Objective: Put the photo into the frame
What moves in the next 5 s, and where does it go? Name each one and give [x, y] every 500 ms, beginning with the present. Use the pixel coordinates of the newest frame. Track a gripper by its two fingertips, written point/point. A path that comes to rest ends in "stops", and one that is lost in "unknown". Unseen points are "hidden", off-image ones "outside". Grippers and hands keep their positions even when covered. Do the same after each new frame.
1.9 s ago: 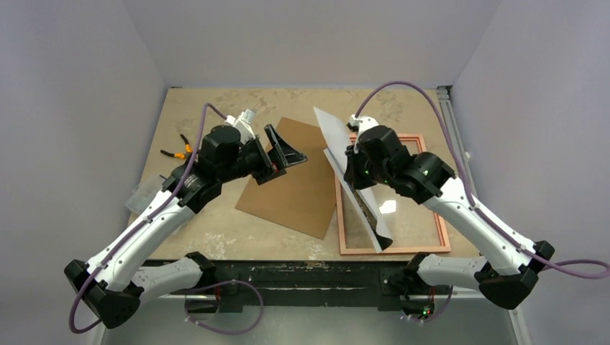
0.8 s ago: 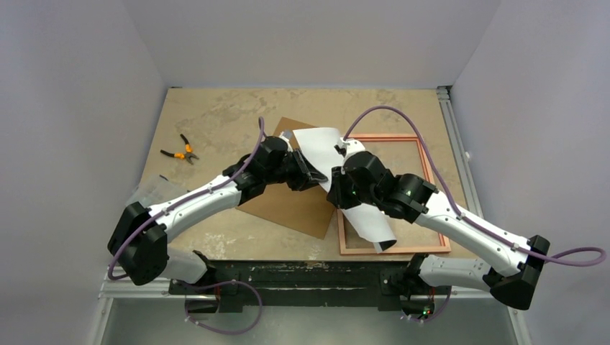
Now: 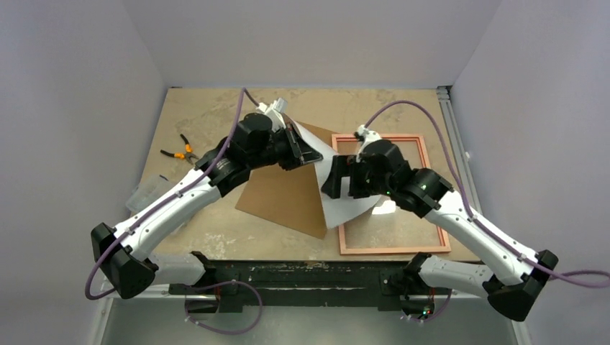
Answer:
landscape photo with white back: [337, 177] [338, 187] [340, 195] [346, 196] [360, 196] [376, 194] [390, 192] [393, 191] [392, 191] stops
robot's left gripper: [322, 156]/[322, 156] [328, 167]/[328, 167] [297, 205]/[297, 205] [300, 185]/[300, 185] [322, 191]/[322, 191] [341, 186]/[341, 186] [356, 185]/[356, 185] [361, 181]/[361, 181] [359, 183]/[359, 183] [343, 179]/[366, 176] [281, 164]/[309, 163]
robot's right gripper: [323, 187]/[349, 185] [352, 169]/[375, 175] [351, 178]/[374, 184] [350, 179]/[373, 184] [350, 173]/[373, 178] [363, 166]/[386, 171] [366, 161]/[389, 165] [364, 161]/[387, 165] [362, 164]/[385, 167] [359, 168]/[382, 172] [355, 175]/[379, 180]

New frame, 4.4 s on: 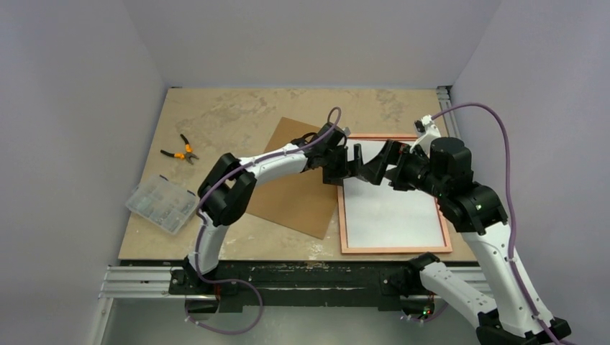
wooden picture frame: [388, 191] [388, 191] [388, 191] [388, 191] [388, 191] [394, 189] [400, 190] stops
robot's left gripper: [345, 183]/[367, 179] [293, 163]/[322, 161] [242, 190]/[269, 185] [267, 196]/[286, 191] [270, 206]/[286, 202] [269, 209]/[283, 203] [266, 214]/[285, 204] [230, 215]/[253, 201] [229, 207]/[252, 196] [242, 207]/[263, 196] [249, 214]/[270, 204]
robot's right gripper: [359, 168]/[382, 172] [356, 174]/[380, 178] [334, 193]/[357, 195] [307, 208]/[331, 205] [309, 206]/[334, 201] [314, 197]/[339, 194] [320, 187]/[345, 185] [316, 183]/[341, 181] [319, 189]/[344, 188] [313, 189]/[337, 187] [311, 182]/[334, 181]

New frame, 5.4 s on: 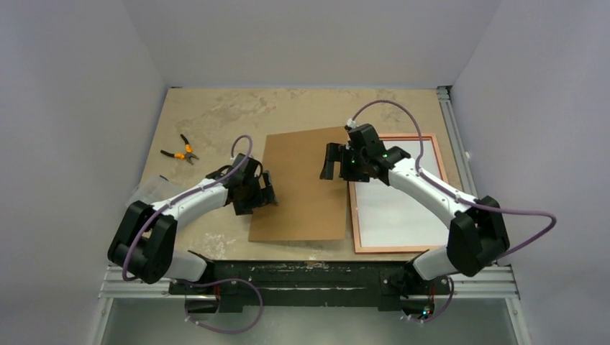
brown backing board: [301, 185] [330, 194] [338, 198] [338, 191] [336, 181] [331, 175] [320, 175] [313, 176] [296, 180] [288, 190] [291, 195]
robot's left gripper: [257, 214]/[278, 206] [287, 220]/[310, 214] [287, 220]/[309, 213] [291, 221]/[311, 213] [299, 220]/[318, 212] [298, 223]/[318, 216] [290, 224]/[311, 217] [278, 204]/[294, 195] [274, 186]/[286, 180] [261, 193]/[276, 184] [257, 206]/[267, 200]
robot's right gripper: [320, 177]/[343, 179] [354, 184]/[379, 190] [362, 199]/[385, 208] [357, 187]/[375, 196] [347, 170]/[357, 175] [331, 165]/[342, 169] [326, 171]/[332, 175] [317, 179]/[322, 183] [310, 184]/[316, 187] stops

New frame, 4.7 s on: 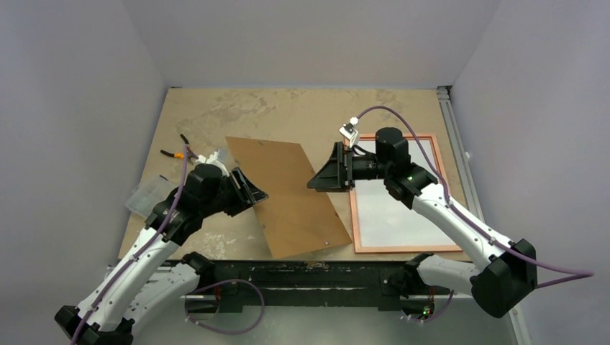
brown backing board: [286, 195] [293, 194] [292, 189] [290, 183] [294, 179] [296, 177] [299, 175] [304, 175] [306, 175] [310, 171] [330, 151]
robot's left gripper: [256, 201]/[266, 195] [263, 197]/[265, 196] [260, 191]/[260, 191] [255, 183]/[255, 183] [255, 181]/[255, 181] [250, 181]/[250, 181] [246, 185]/[246, 185] [248, 187]/[248, 187] [247, 195]/[252, 191] [227, 205]/[246, 193] [220, 213]/[242, 199]
robot's right gripper: [308, 185]/[315, 189] [309, 189]/[317, 193] [313, 191]/[327, 194] [327, 190]/[339, 197] [329, 187]/[336, 194] [334, 179]/[336, 184] [343, 163]/[343, 165] [345, 165]/[345, 166] [344, 170]/[344, 170] [345, 160]/[345, 160] [363, 145]/[363, 145]

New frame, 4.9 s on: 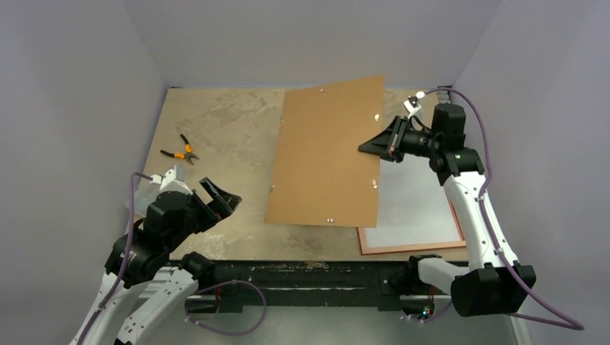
landscape photo with white back: [402, 189] [402, 189] [402, 189] [402, 189] [402, 189] [395, 189] [363, 190] [335, 198] [328, 200] stops
wooden picture frame: [402, 189] [402, 189] [402, 189] [402, 189] [402, 189] [395, 189] [363, 190] [335, 198] [328, 200] stops
brown backing board: [328, 154] [345, 132] [362, 118] [385, 112] [396, 111] [399, 115] [391, 129] [366, 148] [355, 163] [341, 182] [336, 187]
robot's left gripper: [218, 211]/[240, 198] [253, 221]/[271, 208] [296, 211]/[314, 205] [340, 205]/[361, 202] [346, 219]/[363, 218] [354, 217]/[357, 217] [310, 214]/[313, 214] [277, 224]/[280, 224] [262, 224]/[287, 221] [262, 229]/[279, 221] [267, 229]/[277, 224]
robot's right gripper: [360, 147]/[360, 147] [379, 129]/[379, 129] [389, 116]/[389, 116] [408, 113]/[408, 113] [417, 113]/[417, 113] [418, 118]/[418, 118] [411, 131]/[411, 131] [388, 146]/[388, 146] [381, 159]/[381, 159] [365, 174]/[365, 174] [360, 175]/[360, 175]

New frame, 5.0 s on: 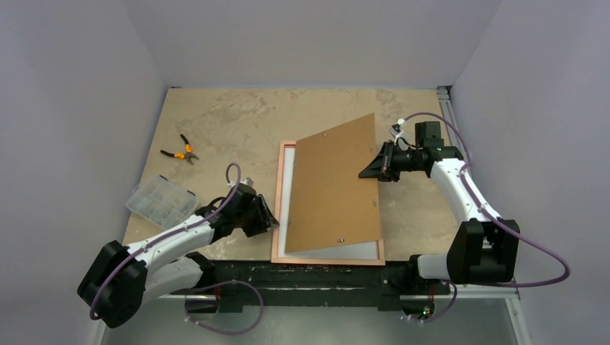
brown backing board: [335, 188] [334, 191] [328, 191] [324, 190] [322, 190] [326, 193] [328, 195] [328, 196] [329, 196] [327, 196] [323, 195]
robot's left gripper: [268, 229]/[277, 224] [274, 224]/[276, 223] [274, 222]/[276, 221] [273, 221]/[274, 221] [272, 221]/[273, 221] [272, 222]/[273, 221] [274, 219]/[276, 219] [274, 219]/[276, 219] [273, 220]/[277, 218] [267, 225]/[284, 219] [273, 222]/[289, 215]
robot's right gripper: [359, 176]/[359, 176] [357, 181]/[357, 181] [355, 183]/[355, 183] [351, 181]/[351, 181] [349, 181]/[349, 181] [347, 190]/[356, 194] [344, 197]/[367, 200] [350, 199]/[375, 198] [357, 191]/[383, 190] [371, 196]/[395, 205] [353, 203]/[373, 211]

